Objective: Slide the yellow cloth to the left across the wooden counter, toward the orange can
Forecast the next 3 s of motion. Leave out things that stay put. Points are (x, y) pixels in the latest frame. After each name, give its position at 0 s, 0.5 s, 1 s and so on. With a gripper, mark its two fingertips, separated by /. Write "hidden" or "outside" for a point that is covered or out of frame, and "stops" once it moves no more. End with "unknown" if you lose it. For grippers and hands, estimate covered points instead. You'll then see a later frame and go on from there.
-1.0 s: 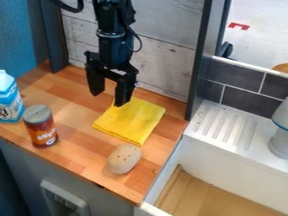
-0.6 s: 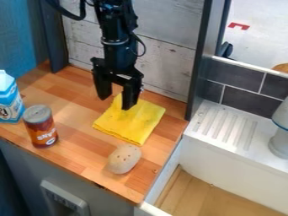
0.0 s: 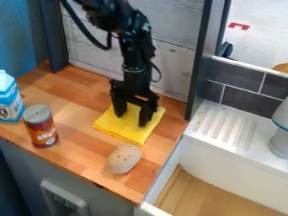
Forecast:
yellow cloth: (130, 119) (130, 118) (124, 112) (95, 103) (84, 101) (82, 103) (80, 104)
black robot gripper: (120, 117)/(142, 126) (120, 118)/(142, 130) (115, 110)/(135, 124) (86, 104)/(107, 115) (77, 104)/(97, 116) (78, 111)/(99, 125) (80, 119)/(101, 133)

